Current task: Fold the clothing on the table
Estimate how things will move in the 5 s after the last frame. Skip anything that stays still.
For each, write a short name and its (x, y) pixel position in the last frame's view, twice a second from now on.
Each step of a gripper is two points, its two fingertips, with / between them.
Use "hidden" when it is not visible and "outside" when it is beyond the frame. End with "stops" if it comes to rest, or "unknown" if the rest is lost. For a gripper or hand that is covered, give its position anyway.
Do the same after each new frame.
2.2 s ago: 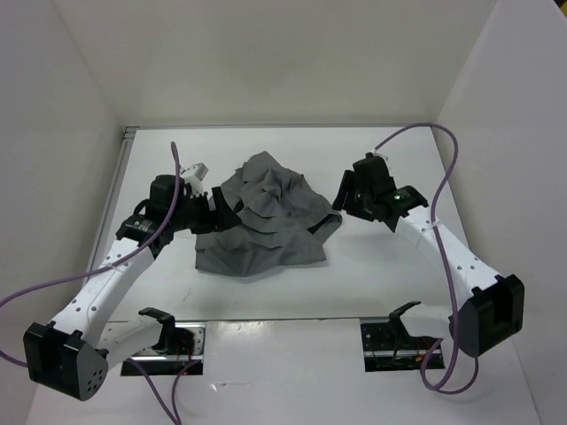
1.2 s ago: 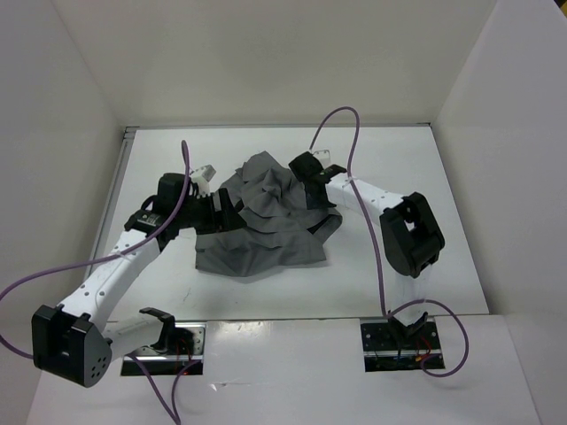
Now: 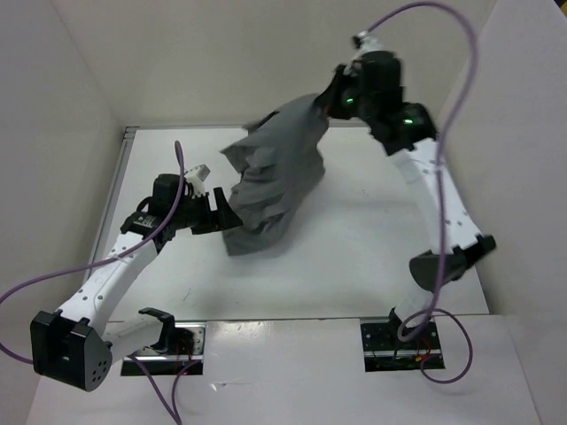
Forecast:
grey pleated skirt: (275, 175) (310, 188) (319, 203) (304, 218) (303, 231) (303, 236) (305, 238) (304, 213) (296, 189) (289, 196) (289, 249)
robot's left gripper: (222, 225)/(241, 221) (221, 228)/(241, 223) (222, 229)/(241, 224) (218, 230)/(238, 225) (217, 235)/(237, 228) (230, 258)/(243, 253) (238, 270)/(250, 265) (253, 223)/(253, 223) (232, 153)/(232, 153) (214, 151)/(214, 151) (215, 160)/(215, 160)
robot's right gripper: (318, 101)/(318, 101) (363, 112)/(363, 112) (299, 141)/(299, 141) (299, 176)/(299, 176) (346, 254)/(346, 254) (356, 261)/(356, 261) (356, 262)/(356, 262) (357, 244)/(357, 244) (359, 163)/(359, 163) (370, 153)/(370, 153) (362, 161)/(362, 161)

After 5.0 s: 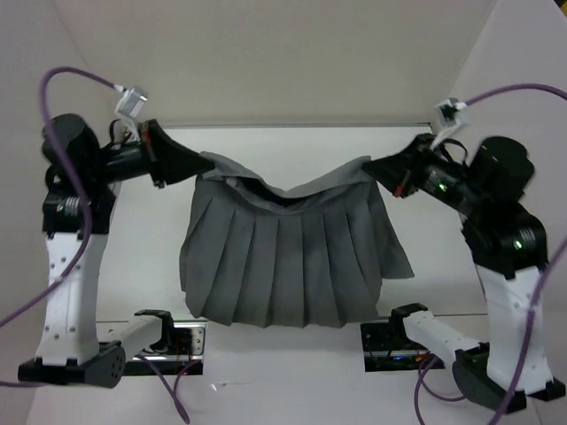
grey pleated skirt: (289, 249) (292, 184) (294, 207) (295, 224) (299, 218) (303, 216) (291, 237) (297, 228) (295, 218) stops
robot's left gripper: (215, 160)/(215, 160) (230, 120)/(230, 120) (232, 190)/(232, 190) (232, 251)/(232, 251) (232, 233)/(232, 233) (233, 209)/(233, 209) (231, 238)/(231, 238) (240, 210)/(240, 210) (226, 173)/(233, 160) (237, 178)/(246, 171) (240, 180)/(254, 180)
robot's right gripper: (362, 160)/(362, 160) (347, 113)/(347, 113) (336, 194)/(336, 194) (341, 266)/(341, 266) (347, 253)/(347, 253) (345, 224)/(345, 224) (349, 266)/(349, 266) (348, 219)/(348, 219) (358, 162)/(368, 170) (335, 172)/(350, 176) (321, 186)/(335, 188)

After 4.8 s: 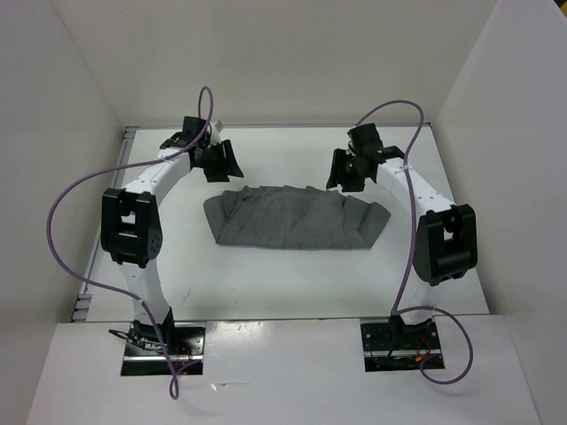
grey pleated skirt: (295, 218) (295, 218) (295, 218) (295, 218) (294, 217) (294, 217) (287, 214) (282, 210) (285, 208) (288, 207) (290, 208)
robot's left gripper: (231, 180)/(243, 176) (252, 184)/(266, 189) (245, 192)/(255, 197) (247, 196)/(247, 196) (246, 188)/(246, 188) (247, 190)/(247, 190) (232, 185)/(232, 185) (236, 186)/(236, 186) (235, 186)/(235, 186) (226, 183)/(226, 183) (218, 173)/(235, 172)
robot's right gripper: (327, 187)/(341, 190) (323, 186)/(338, 189) (324, 187)/(339, 189) (325, 188)/(339, 190) (333, 200)/(344, 201) (333, 197)/(334, 198) (341, 189)/(346, 190) (325, 191)/(335, 194) (319, 196)/(319, 196) (337, 191)/(337, 191) (336, 183)/(354, 189)

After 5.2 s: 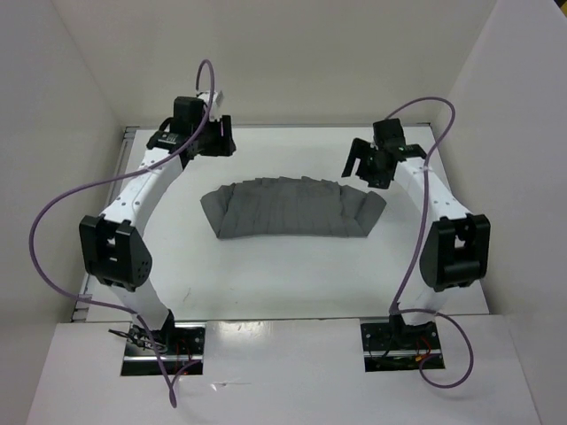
grey pleated skirt: (291, 208) (291, 208) (284, 208) (271, 207) (275, 209) (282, 208) (296, 201) (295, 198) (295, 195) (296, 191) (287, 193)
robot's left gripper: (219, 147)/(236, 148) (248, 177)/(261, 178) (251, 178)/(263, 180) (255, 188)/(266, 189) (280, 207)/(280, 207) (287, 233)/(287, 233) (306, 224)/(307, 224) (265, 175)/(267, 175) (238, 192)/(238, 192) (254, 199)/(254, 198) (254, 202)/(255, 201)
robot's right gripper: (344, 176)/(368, 185) (359, 215)/(381, 231) (348, 207)/(365, 225) (330, 217)/(330, 217) (333, 217)/(333, 217) (334, 210)/(334, 210) (335, 200)/(335, 200) (338, 204)/(338, 204) (335, 192)/(335, 192) (295, 178)/(295, 178) (264, 187)/(269, 188)

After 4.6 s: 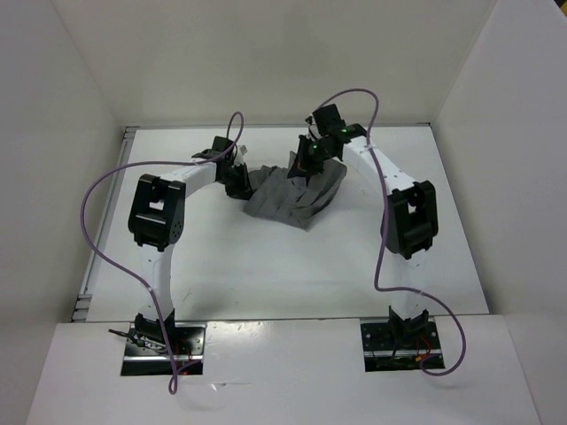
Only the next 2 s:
grey pleated skirt: (295, 190) (287, 193) (284, 191) stops
robot's left gripper: (254, 200)/(255, 199) (253, 201)/(253, 201) (233, 152)/(235, 152) (269, 193)/(270, 193) (258, 206)/(259, 205)
robot's right gripper: (289, 178)/(289, 178) (259, 185)/(267, 188) (279, 133)/(289, 136) (311, 166)/(321, 171) (313, 165)/(322, 171)

